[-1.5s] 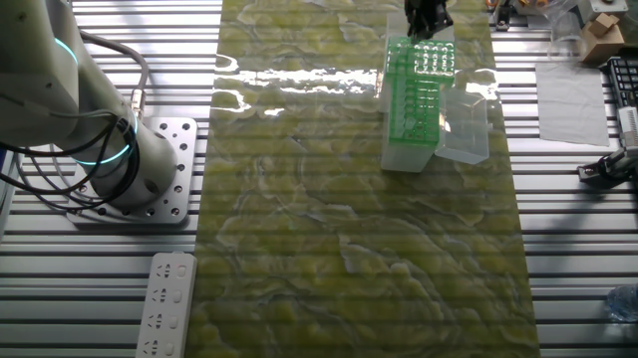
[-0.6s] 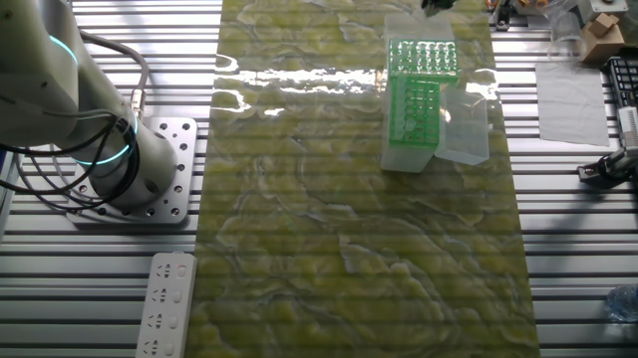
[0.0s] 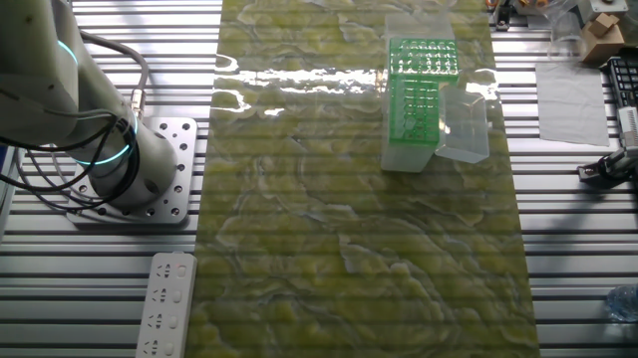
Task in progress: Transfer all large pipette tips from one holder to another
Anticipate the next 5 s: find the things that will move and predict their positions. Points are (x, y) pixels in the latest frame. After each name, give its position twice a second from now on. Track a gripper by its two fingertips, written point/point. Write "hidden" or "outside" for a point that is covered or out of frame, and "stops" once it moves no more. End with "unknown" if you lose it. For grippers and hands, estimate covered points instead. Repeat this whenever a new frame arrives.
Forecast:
large clear pipette tip: (439, 23) (441, 37) (443, 51) (443, 63) (436, 73) (430, 77) (427, 81) (411, 114) (407, 121) stops
gripper: outside outside (460, 12)/(464, 15) (455, 43)/(459, 46) (445, 50)/(450, 54) (440, 52)/(444, 56) (437, 55)/(441, 59) (430, 54)/(444, 64) (433, 38)/(446, 50) (429, 32)/(434, 41) (421, 36)/(424, 45)

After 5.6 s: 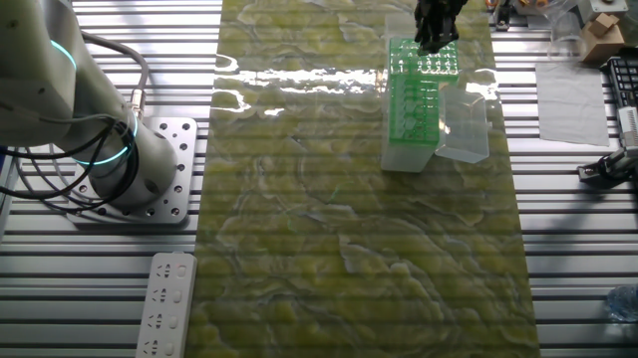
large clear pipette tip: (411, 79) (411, 79) (411, 79) (411, 78) (412, 74) (416, 64) (427, 48) (436, 37) (443, 31) (443, 35) (441, 49)
gripper: (419, 44)/(421, 53) (421, 50)/(423, 59) (420, 53)/(422, 62) (415, 55)/(417, 64) (417, 56)/(418, 61) (428, 38)/(429, 43) (442, 19)/(444, 23) (450, 8)/(452, 12) (458, 2)/(461, 7) (456, 7)/(459, 12) (457, 25)/(460, 30)

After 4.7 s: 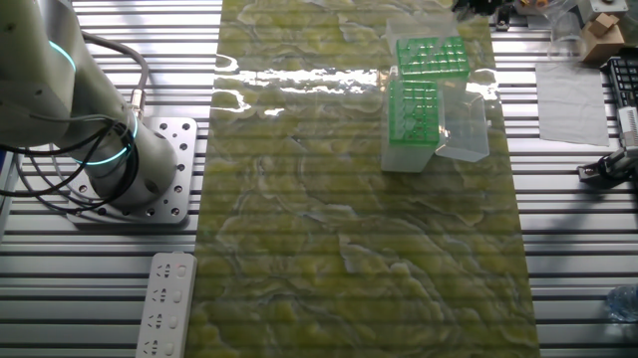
large clear pipette tip: (444, 40) (439, 56) (432, 64) (428, 66) (421, 77) (407, 104) stops
gripper: (458, 15)/(461, 20) (452, 33)/(455, 38) (445, 40)/(449, 44) (439, 44)/(442, 48) (436, 47)/(439, 52) (430, 40)/(443, 58) (429, 29)/(440, 48) (425, 27)/(433, 45) (422, 33)/(429, 51) (421, 40)/(424, 49) (418, 43)/(421, 52)

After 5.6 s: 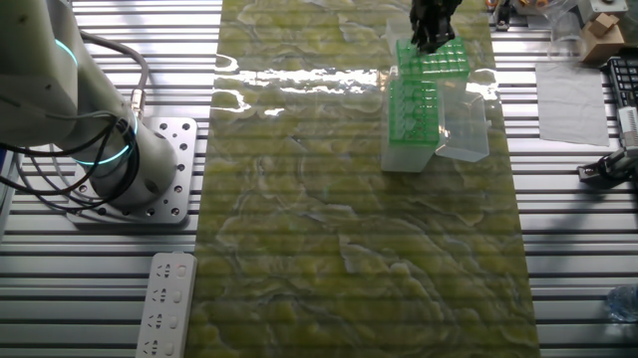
large clear pipette tip: (409, 71) (409, 71) (411, 62) (416, 54) (426, 41) (441, 23) (448, 22) (451, 40) (452, 58) (452, 73) (453, 88)
gripper: (416, 46)/(418, 55) (414, 47)/(417, 54) (418, 39)/(419, 43) (426, 28)/(427, 32) (441, 13)/(442, 18) outside/(459, 1) outside (464, 13)/(468, 17) (465, 38)/(470, 42) (465, 62)/(470, 66) (463, 70)/(468, 73)

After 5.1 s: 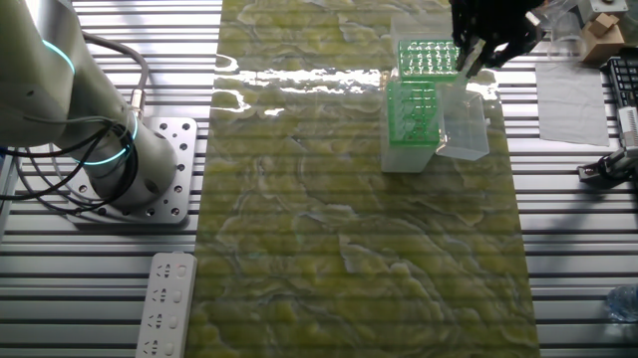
large clear pipette tip: (453, 92) (445, 98) (440, 100) (430, 118) (419, 141) stops
gripper: (462, 71)/(467, 74) (455, 77)/(460, 80) (450, 79)/(455, 83) (447, 86)/(452, 89) (443, 76)/(460, 87) (444, 72)/(459, 84) (443, 72)/(458, 84) (443, 72)/(458, 84) (442, 70)/(460, 84) (433, 44)/(442, 52) (431, 32)/(437, 41)

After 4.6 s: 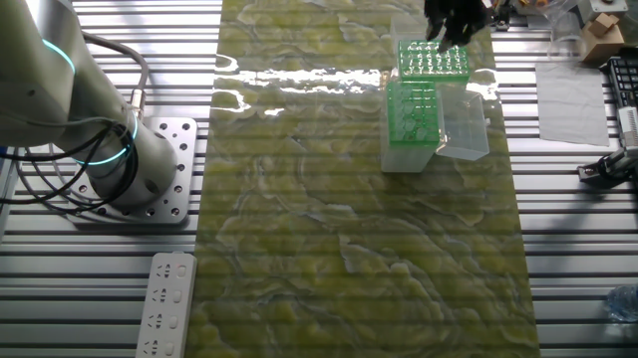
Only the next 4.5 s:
large clear pipette tip: (401, 66) (401, 66) (401, 66) (401, 66) (401, 66) (401, 66) (401, 66) (401, 59) (404, 43) (407, 38)
gripper: (433, 41)/(440, 50) (430, 29)/(436, 38) (415, 22)/(419, 31) (410, 29)/(414, 37) (403, 34)/(406, 42) (401, 38)/(405, 47) (401, 41)/(404, 48) (404, 33)/(406, 37) (410, 13)/(412, 17) (413, 9)/(415, 13)

